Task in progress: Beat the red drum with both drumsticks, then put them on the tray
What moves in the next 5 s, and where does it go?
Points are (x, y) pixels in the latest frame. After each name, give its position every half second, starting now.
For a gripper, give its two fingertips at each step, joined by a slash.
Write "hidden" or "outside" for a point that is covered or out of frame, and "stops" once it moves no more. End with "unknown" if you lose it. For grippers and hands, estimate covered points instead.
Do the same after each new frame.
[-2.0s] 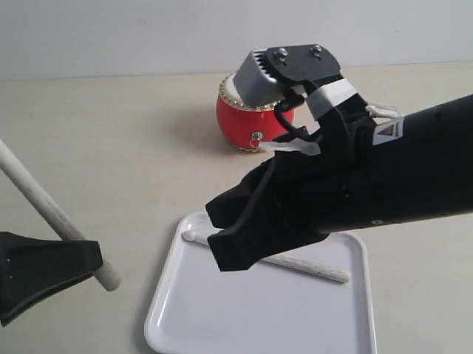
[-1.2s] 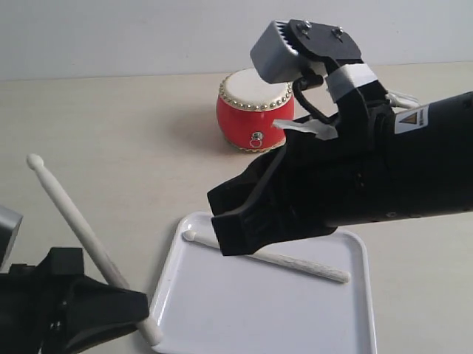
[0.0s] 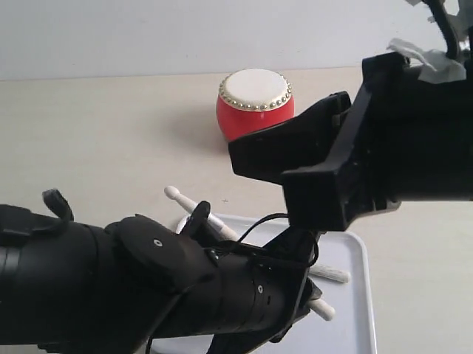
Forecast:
white wooden drumstick: (250, 253) (272, 263) (231, 253) (240, 236) (242, 232) (242, 221) (269, 232) (302, 250) (305, 271) (270, 292) (262, 301)
robot's left gripper: (311, 309)/(322, 294) (319, 341)/(336, 332) (266, 342)/(284, 339) (260, 344)/(278, 349) (261, 347)/(279, 353) (268, 336)/(286, 342) (261, 314)/(311, 337) (224, 269)/(224, 269) (56, 158)/(56, 158) (47, 155)/(47, 155) (38, 149)/(38, 149)
robot's right gripper: (231, 157)/(231, 157) (317, 206)/(317, 206) (326, 166)/(326, 166) (259, 179)/(279, 172) (216, 218)/(260, 200) (227, 217)/(241, 212) (231, 213)/(245, 206) (308, 175)/(319, 168) (277, 276)/(281, 261) (251, 301)/(253, 286) (245, 302)/(247, 283)

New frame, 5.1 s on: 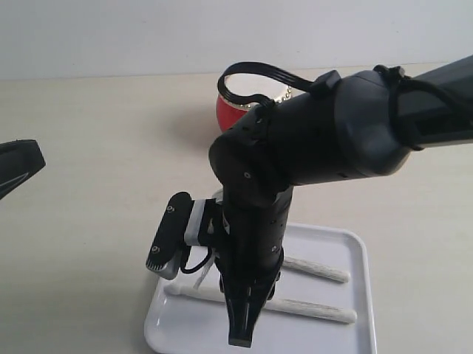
white wooden drumstick: (261, 302) (264, 277) (262, 287) (262, 286) (262, 293) stops
robot's left gripper: (38, 149)/(38, 149) (34, 147)/(34, 147) (37, 149)/(37, 149) (39, 150)/(40, 151) outside/(0, 146) outside outside outside outside stops
robot's right gripper: (245, 303)/(247, 282) (256, 214)/(256, 214) (293, 201)/(294, 201) (290, 219)/(290, 218) (289, 218)/(289, 217) (287, 215)/(287, 214) (287, 214)/(287, 214) (287, 214)/(287, 214) (287, 214)/(287, 214) (287, 214)/(287, 214) (295, 201)/(295, 201)

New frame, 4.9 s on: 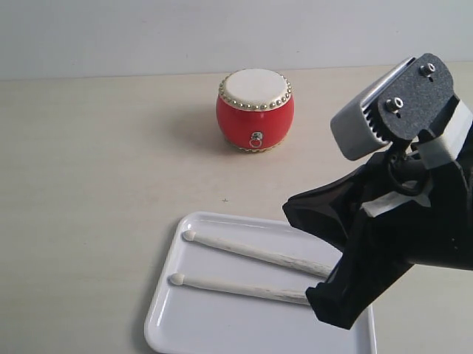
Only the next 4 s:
robot's right gripper: (287, 214)/(287, 214) outside outside outside outside stops

